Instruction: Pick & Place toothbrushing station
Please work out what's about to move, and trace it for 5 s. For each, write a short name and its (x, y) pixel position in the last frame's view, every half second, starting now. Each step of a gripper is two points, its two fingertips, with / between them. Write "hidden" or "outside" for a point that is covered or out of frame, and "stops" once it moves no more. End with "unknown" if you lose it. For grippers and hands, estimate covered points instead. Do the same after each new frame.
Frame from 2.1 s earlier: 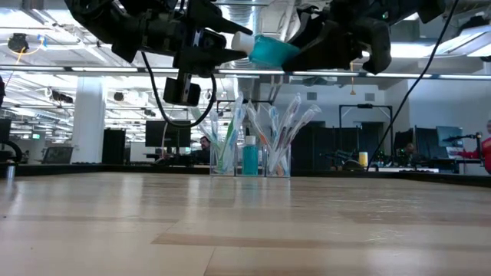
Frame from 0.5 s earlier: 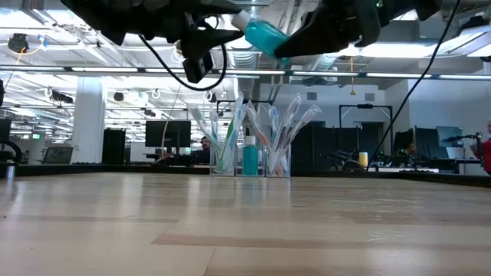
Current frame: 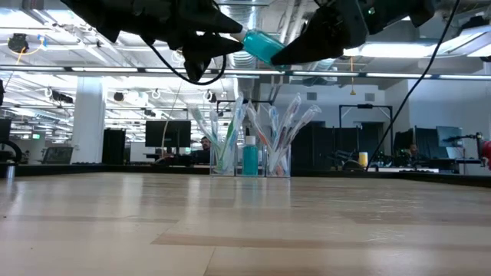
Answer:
teal mouthwash bottle with white cap: (261, 45) (265, 4) (264, 4) (263, 4) (261, 3) (254, 6) stops
robot's left gripper: (245, 48)/(244, 33) (247, 55)/(249, 45) (247, 32)/(250, 24) (232, 6)/outside outside outside outside outside outside outside outside
robot's right gripper: (271, 60)/(270, 61) (270, 16)/(270, 19) (269, 19)/(269, 23) (268, 10)/(268, 13) (263, 4)/(263, 8) (258, 14)/(257, 18) (257, 11)/(257, 15) (257, 8)/(256, 13) (258, 15)/(257, 19) stops

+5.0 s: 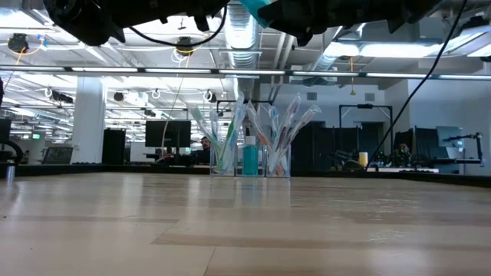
teal mouthwash bottle with white cap: (255, 5) (256, 5) (258, 4) (258, 9) (249, 36) (240, 64) (246, 86) (253, 109) stops
robot's left gripper: outside outside outside outside (240, 9)/(241, 3) (237, 47)/(240, 42) (241, 72)/(245, 68) (253, 95)/(257, 93) (249, 99)/(253, 97) stops
robot's right gripper: (258, 15)/(258, 19) (258, 14)/(257, 18) (258, 15)/(258, 19) (260, 23)/(258, 34) (267, 59)/(267, 64) (267, 60)/(267, 65) (265, 54)/(265, 59) stops

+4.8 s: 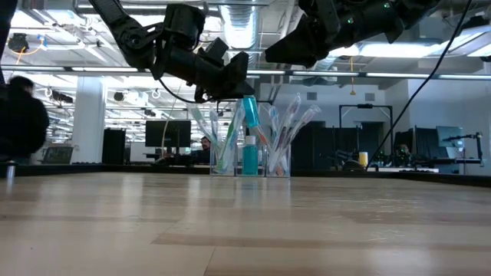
teal mouthwash bottle with white cap: (250, 107) (252, 118) (254, 130) (254, 131) (255, 131) (255, 131) (255, 131) (252, 142) (251, 151) (252, 156) (252, 156)
robot's left gripper: (247, 94)/(252, 92) (251, 103)/(255, 101) (254, 116)/(259, 115) (254, 116)/(259, 115) (254, 117)/(260, 115) (255, 117)/(261, 115) (255, 117)/(262, 115) (255, 117)/(262, 115) (254, 117)/(264, 114) (254, 117)/(264, 114) (253, 92)/(263, 88)

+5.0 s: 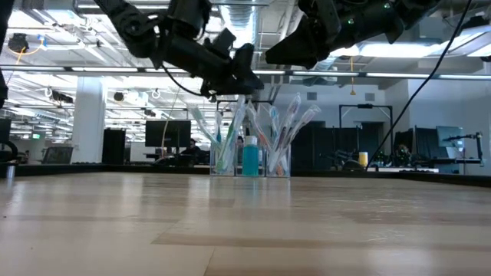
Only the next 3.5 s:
robot's left gripper: (253, 92)/(263, 88) (230, 78)/(238, 71) (203, 68)/(207, 59) (178, 69)/(179, 59) (163, 64)/(159, 53) (145, 78)/(138, 69) (140, 55)/(132, 45) (129, 61)/(124, 50)
robot's right gripper: (266, 56)/(266, 61) (271, 50)/(271, 55) (305, 31)/(304, 37) (335, 35)/(333, 39) (356, 42)/(354, 46) (376, 73)/(373, 76) (386, 66)/(383, 69) (388, 60)/(384, 64)

